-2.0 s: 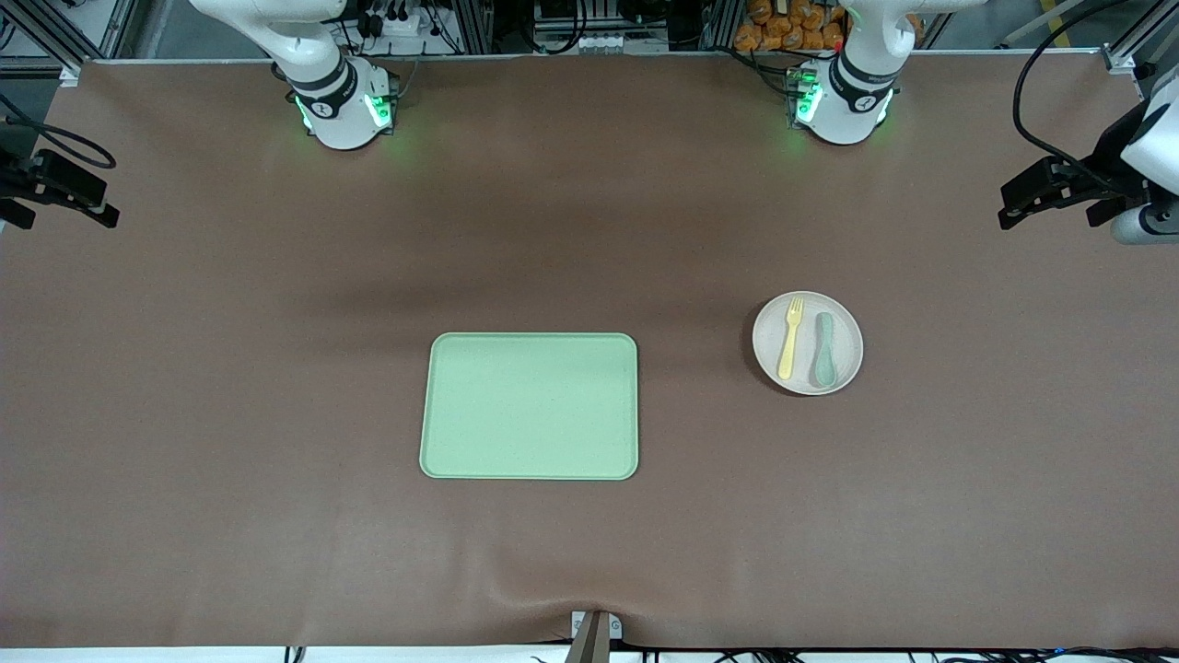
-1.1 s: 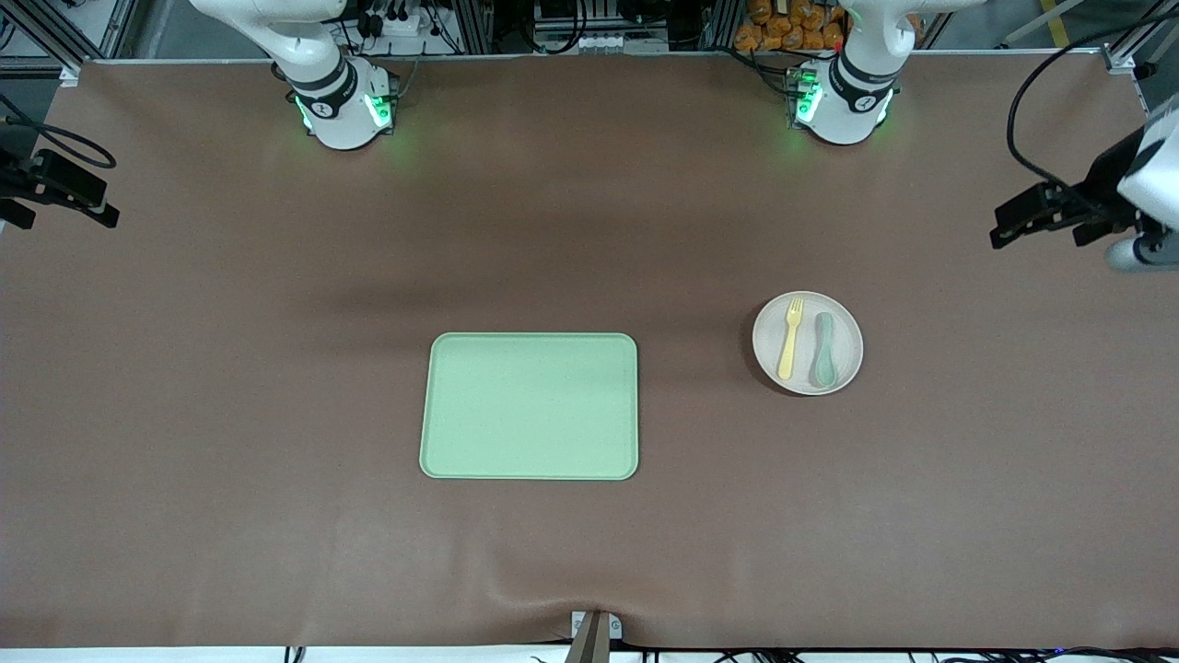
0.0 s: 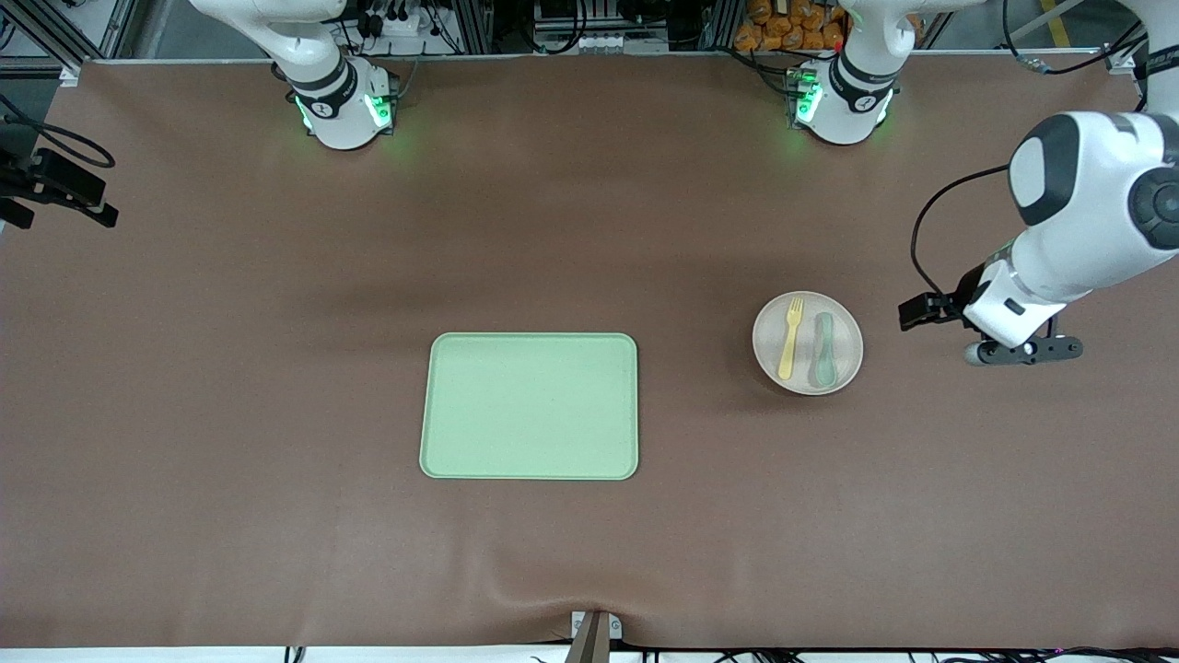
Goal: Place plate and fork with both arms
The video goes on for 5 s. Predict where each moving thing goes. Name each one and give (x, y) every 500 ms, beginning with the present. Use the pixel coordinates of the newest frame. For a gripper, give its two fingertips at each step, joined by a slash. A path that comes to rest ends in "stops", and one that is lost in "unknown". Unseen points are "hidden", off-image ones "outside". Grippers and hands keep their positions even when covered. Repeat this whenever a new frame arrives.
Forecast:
round beige plate: (807, 343) (807, 343) (807, 343) (807, 343) (807, 343) (807, 343) (806, 346) (805, 350) (804, 353) (794, 368) (719, 388)
yellow fork: (790, 339) (790, 339) (790, 339) (790, 339) (790, 339) (790, 339) (789, 343) (788, 346) (787, 352) (775, 366) (702, 385)
pale green spoon: (823, 350) (823, 350) (823, 350) (823, 350) (823, 350) (823, 350) (824, 353) (825, 355) (824, 359) (814, 375) (743, 394)
robot's left gripper: (904, 326)/(961, 322) (877, 349)/(930, 346) (870, 353)/(918, 352) (864, 353)/(897, 352) (857, 351)/(877, 352) (852, 349)/(869, 350) (853, 348)/(864, 349) (854, 350)/(856, 350) (854, 354)/(855, 354) (850, 373)/(852, 373) (778, 388)/(780, 388)

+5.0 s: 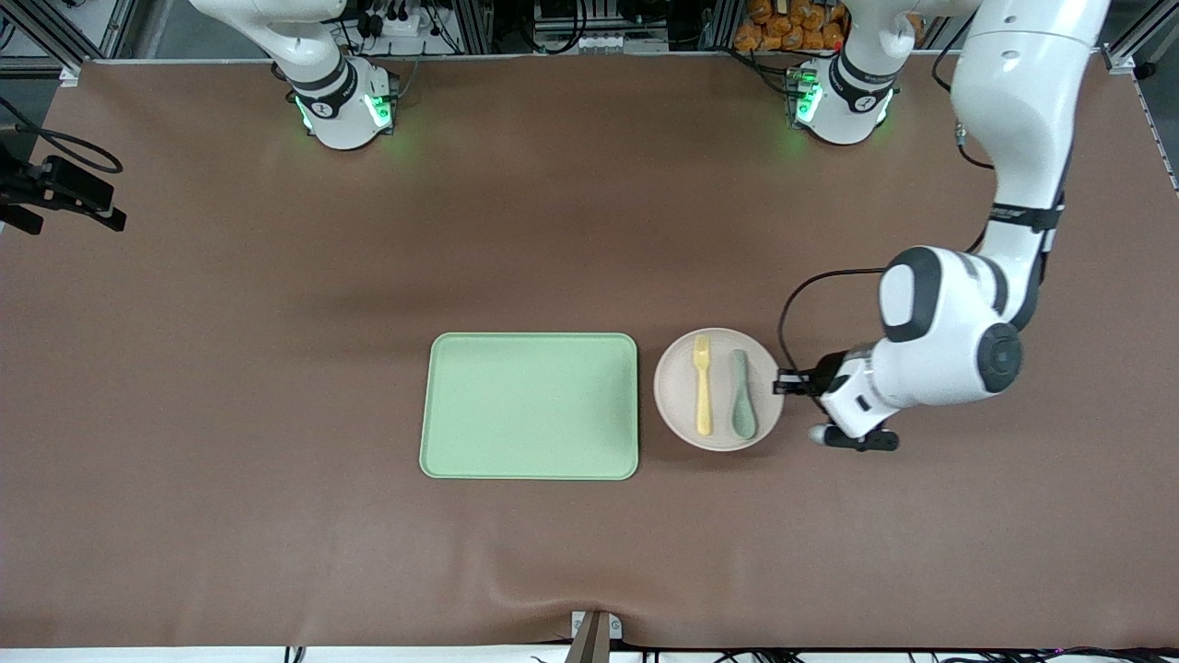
round beige plate: (718, 389) (629, 387) (583, 391) (566, 396) stops
yellow fork: (702, 385) (617, 385) (571, 387) (555, 393) stops
pale green spoon: (742, 394) (653, 392) (606, 392) (588, 398) stops
robot's left gripper: (777, 388)/(779, 388) (681, 382)/(683, 382) (634, 382)/(636, 382) (616, 388)/(618, 387) (617, 391)/(621, 390) (615, 410)/(654, 407) (706, 419)/(763, 417) (851, 392)/(916, 387) (936, 330)/(1005, 327) (947, 285)/(1017, 281) (951, 282)/(1024, 278)
robot's right gripper: (43, 227)/(121, 224) (65, 243)/(138, 239) (116, 290)/(184, 285) (155, 322)/(221, 315) (200, 344)/(263, 338) (281, 377)/(342, 364) (363, 398)/(423, 387) (456, 413)/(506, 404) (497, 408)/(533, 404) (526, 400)/(559, 397) (540, 391)/(568, 387)

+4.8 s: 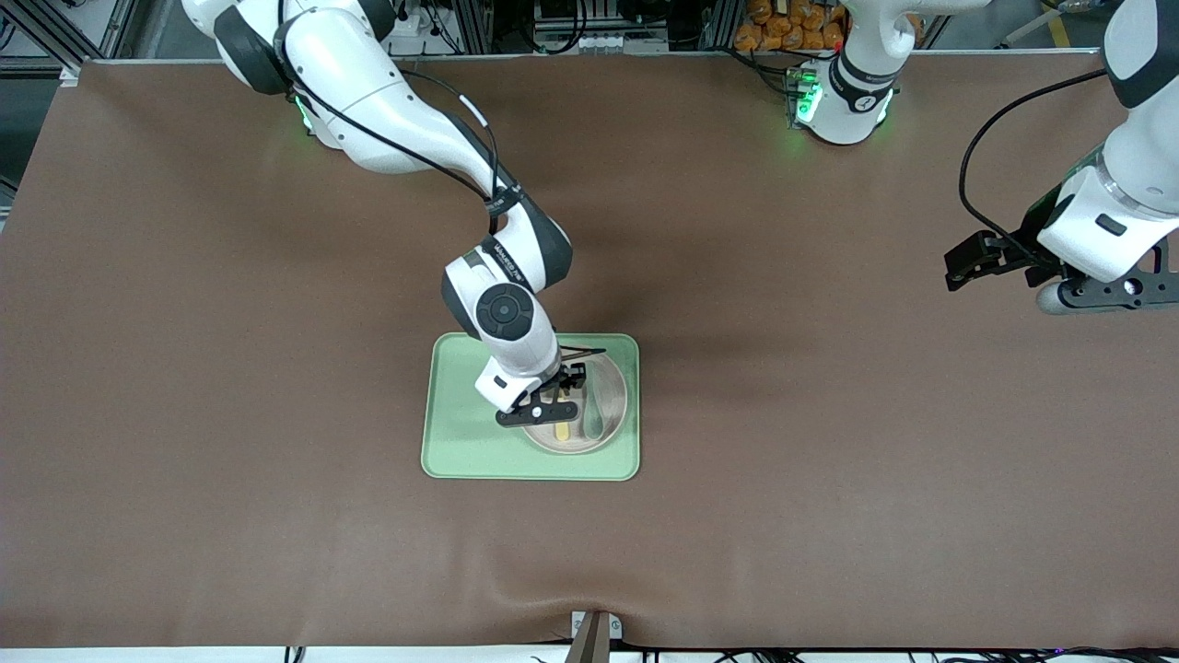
yellow fork: (560, 396) (560, 396) (560, 396) (560, 396) (557, 399) (543, 404) (512, 405) (481, 407) stops
robot's left gripper: (952, 285)/(1025, 281) (928, 269)/(1003, 268) (953, 272)/(1027, 267) (956, 274)/(1029, 269) (953, 276)/(1027, 271) (956, 276)/(1029, 270) (957, 276)/(1030, 270) (960, 277)/(1034, 270) (971, 273)/(1046, 266) (1001, 254)/(1077, 244) (1001, 248)/(1076, 237)
robot's right gripper: (536, 394)/(564, 391) (540, 391)/(566, 388) (544, 390)/(565, 387) (549, 391)/(564, 389) (551, 394)/(559, 393) (532, 408)/(540, 407) (478, 418)/(485, 418) (476, 401)/(483, 401) (463, 397)/(481, 398) (415, 392)/(464, 398) (324, 373)/(378, 381)

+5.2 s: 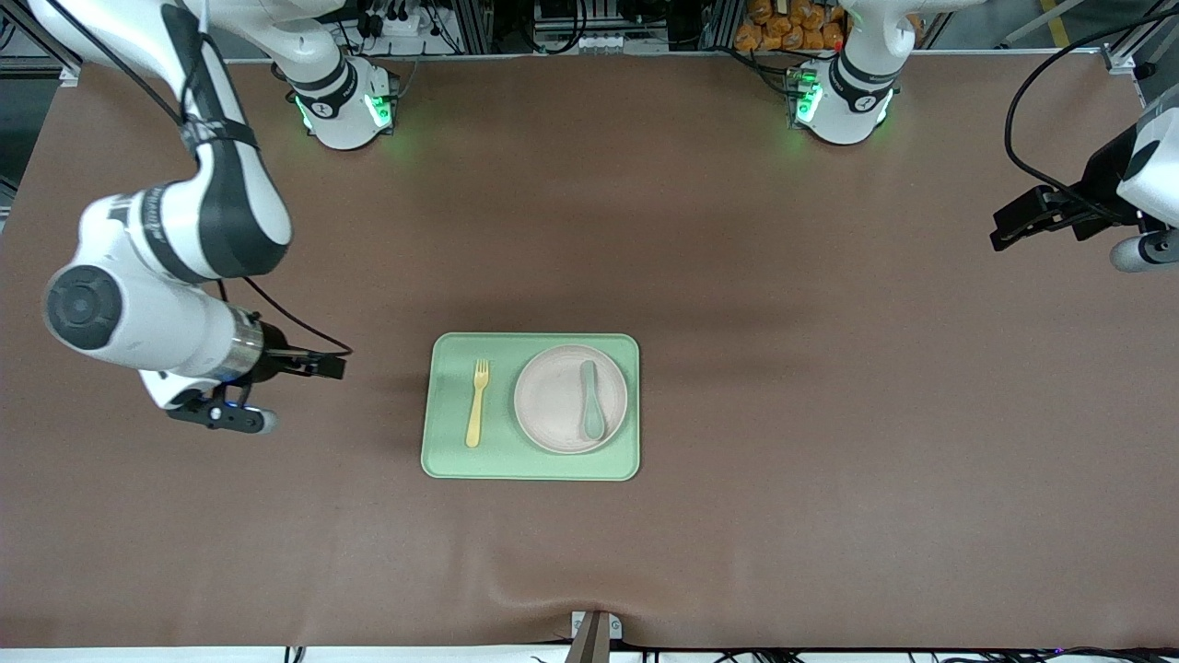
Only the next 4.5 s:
robot's left gripper: (997, 245)/(1072, 234) (986, 240)/(1059, 231) (984, 234)/(1059, 225) (973, 232)/(1047, 225) (977, 232)/(1051, 225) (978, 231)/(1053, 224) (979, 231)/(1053, 224) (981, 231)/(1055, 224) (995, 229)/(1070, 220) (999, 219)/(1074, 210)
robot's right gripper: (283, 362)/(339, 371) (212, 332)/(273, 333) (148, 273)/(215, 274) (87, 225)/(159, 227) (48, 233)/(128, 230) (30, 221)/(112, 218) (36, 204)/(118, 200) (31, 208)/(116, 205) stops

